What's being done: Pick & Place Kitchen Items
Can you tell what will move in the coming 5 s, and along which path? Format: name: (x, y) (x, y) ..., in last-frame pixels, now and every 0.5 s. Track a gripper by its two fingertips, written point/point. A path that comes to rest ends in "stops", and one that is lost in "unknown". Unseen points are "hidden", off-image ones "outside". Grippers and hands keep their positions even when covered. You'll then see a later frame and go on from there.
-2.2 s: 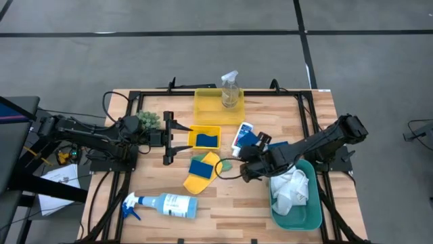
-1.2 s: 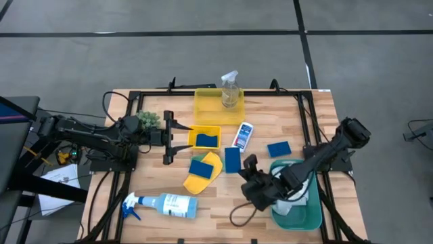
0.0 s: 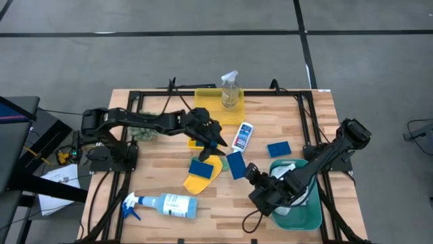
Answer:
blue sponge: (237, 165) (233, 162) (231, 161) (230, 160) (229, 159) (228, 154) (222, 142) (207, 134) (205, 137) stops
robot's left gripper: (227, 146)/(225, 154) (228, 147)/(227, 155) (229, 149)/(227, 158) (227, 149)/(227, 152) (226, 151)/(226, 151) (225, 147)/(225, 147) (217, 131)/(217, 131) (198, 129)/(198, 129) (197, 132)/(197, 132) (197, 134)/(197, 134) (197, 135)/(197, 135)
robot's right gripper: (245, 175)/(245, 175) (242, 174)/(242, 174) (239, 171)/(239, 171) (239, 166)/(239, 166) (239, 164)/(239, 164) (238, 162)/(237, 160) (243, 150)/(244, 141) (247, 142)/(250, 134) (249, 136)/(253, 128) (250, 133)/(254, 125) (250, 131)/(254, 123)

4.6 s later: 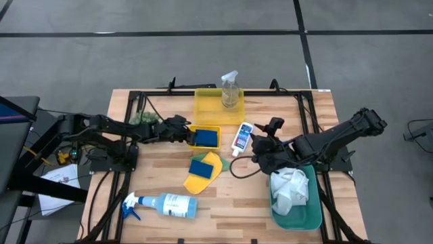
robot's left gripper: (197, 134)/(197, 134) (197, 135)/(197, 135) (196, 134)/(197, 135) (195, 134)/(198, 135) (194, 132)/(198, 134) (197, 131)/(201, 133) (202, 128)/(205, 132) (201, 125)/(203, 132) (201, 118)/(203, 125) (197, 114)/(200, 122) (197, 114)/(200, 122)
robot's right gripper: (250, 132)/(254, 124) (250, 131)/(254, 123) (250, 131)/(254, 123) (250, 131)/(254, 123) (250, 131)/(254, 123) (250, 132)/(254, 123) (251, 135)/(254, 127) (247, 144)/(250, 135) (240, 163)/(240, 154) (231, 176)/(229, 168) (229, 173)/(227, 165)

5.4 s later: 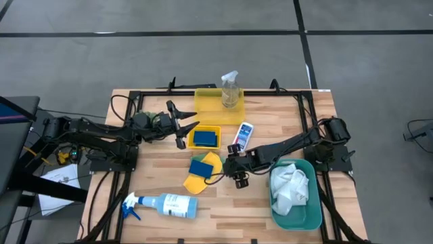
blue sponge: (201, 169) (201, 169) (201, 169) (201, 169) (202, 169) (203, 169) (205, 169) (206, 170) (206, 170) (212, 171) (215, 173)
green cloth: (210, 163) (210, 163) (210, 163) (211, 163) (212, 163) (212, 163) (214, 163) (215, 163) (216, 162) (225, 161) (228, 162)
yellow cloth: (203, 174) (203, 174) (203, 174) (203, 174) (204, 174) (204, 174) (206, 174) (207, 174) (208, 174) (218, 172) (218, 180)
robot's right gripper: (228, 171)/(226, 163) (226, 171)/(224, 163) (227, 171)/(225, 163) (227, 168)/(227, 165) (228, 166)/(228, 166) (229, 167)/(229, 167) (228, 164)/(228, 164) (225, 161)/(225, 161) (223, 159)/(223, 159) (226, 159)/(226, 159) (231, 160)/(231, 160)

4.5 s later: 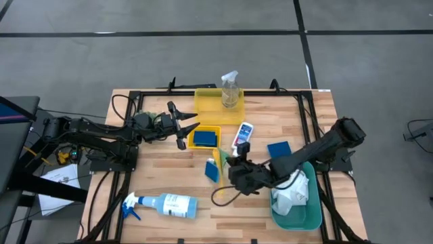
blue sponge: (212, 171) (215, 173) (219, 174) stops
green cloth: (225, 161) (228, 162) (232, 162) (238, 163) (253, 171) (266, 177) (274, 180) (282, 187) (287, 193) (288, 196) (288, 197)
yellow cloth: (218, 172) (218, 180) (219, 187) (219, 193) stops
robot's right gripper: (226, 159)/(226, 159) (231, 160)/(231, 160) (234, 159)/(234, 159) (254, 153)/(254, 153) (270, 154)/(270, 154) (275, 169)/(275, 169) (284, 170)/(284, 170) (294, 176)/(294, 176) (301, 184)/(301, 184) stops

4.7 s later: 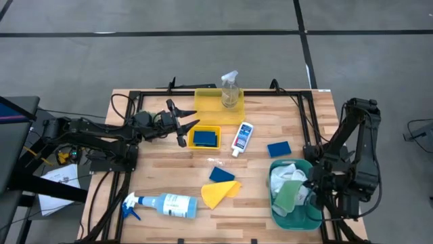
robot's right gripper: (303, 184)/(303, 184) (303, 184)/(303, 184) (302, 189)/(303, 186) (302, 200)/(302, 197) (300, 201)/(300, 198) (288, 190)/(288, 187) (267, 170)/(268, 167) (255, 158)/(256, 155) (250, 139)/(251, 137) (262, 137)/(263, 135) (262, 136)/(264, 135)

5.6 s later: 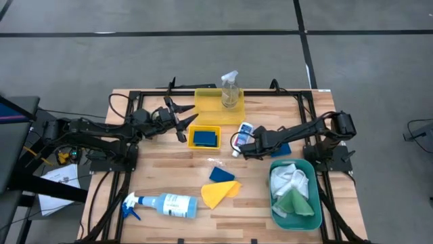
robot's right gripper: (269, 140)/(271, 139) (271, 140)/(272, 138) (271, 138)/(272, 137) (272, 137)/(273, 136) (268, 143)/(270, 142) (267, 148)/(268, 146) (267, 148)/(269, 146) (268, 149)/(270, 148) (269, 149)/(271, 148) (270, 149)/(270, 149) (248, 155)/(248, 155)

